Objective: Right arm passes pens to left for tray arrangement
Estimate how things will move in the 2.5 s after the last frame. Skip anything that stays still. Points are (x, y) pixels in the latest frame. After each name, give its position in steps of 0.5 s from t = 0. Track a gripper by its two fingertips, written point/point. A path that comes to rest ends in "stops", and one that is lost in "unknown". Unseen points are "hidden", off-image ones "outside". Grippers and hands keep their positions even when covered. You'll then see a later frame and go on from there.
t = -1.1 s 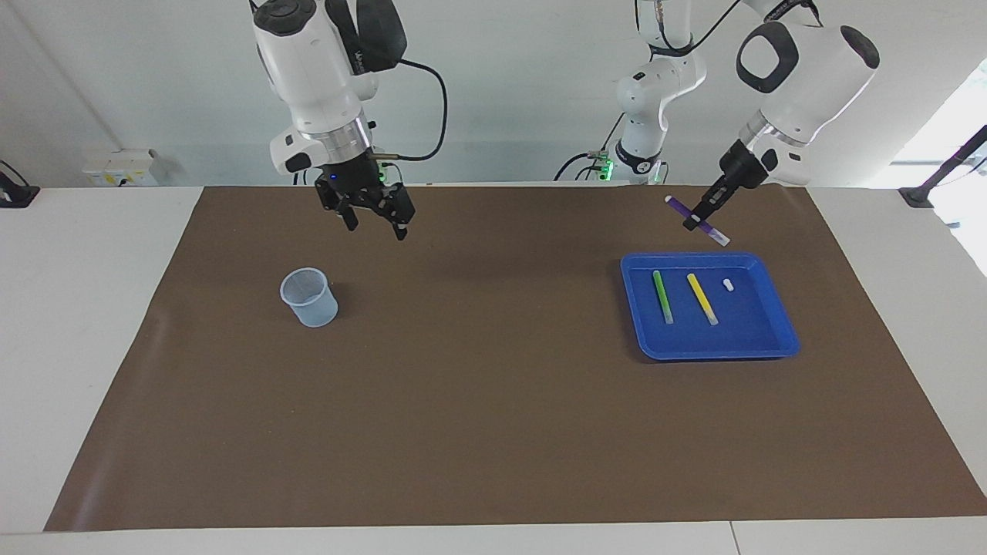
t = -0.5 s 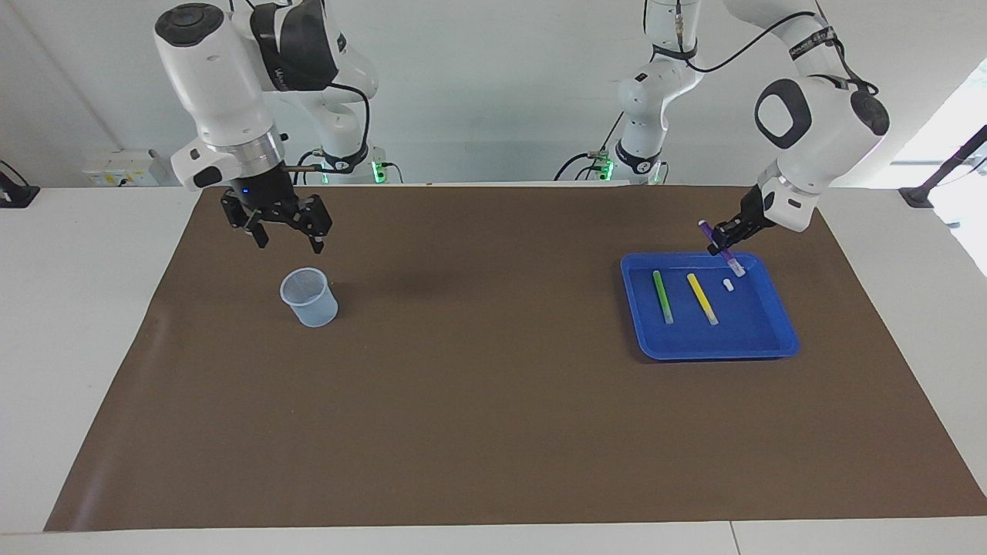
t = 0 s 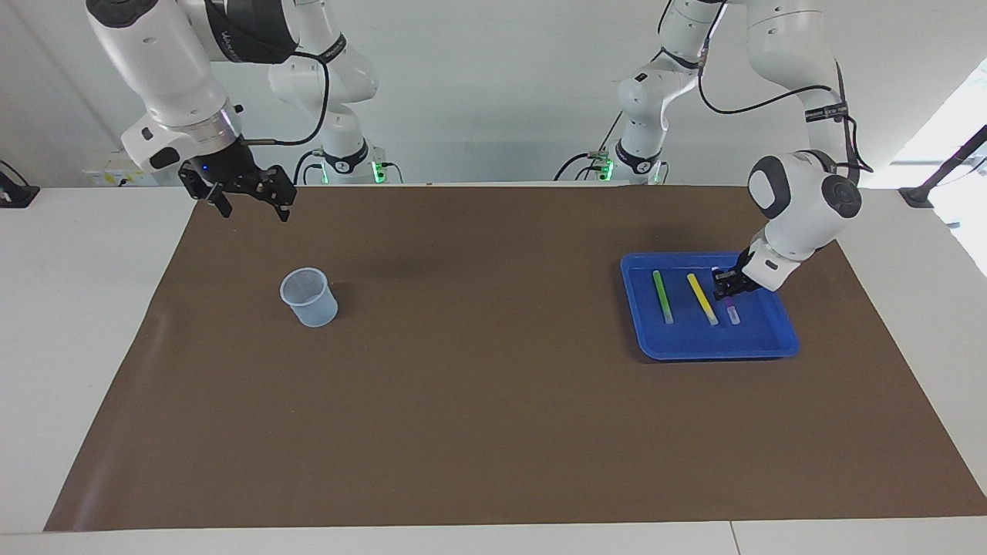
robot's left gripper: (721, 297)/(728, 296) (718, 298)/(744, 296) (726, 287)/(766, 285) (719, 229)/(765, 225) (711, 187)/(760, 183) (706, 181)/(757, 179)

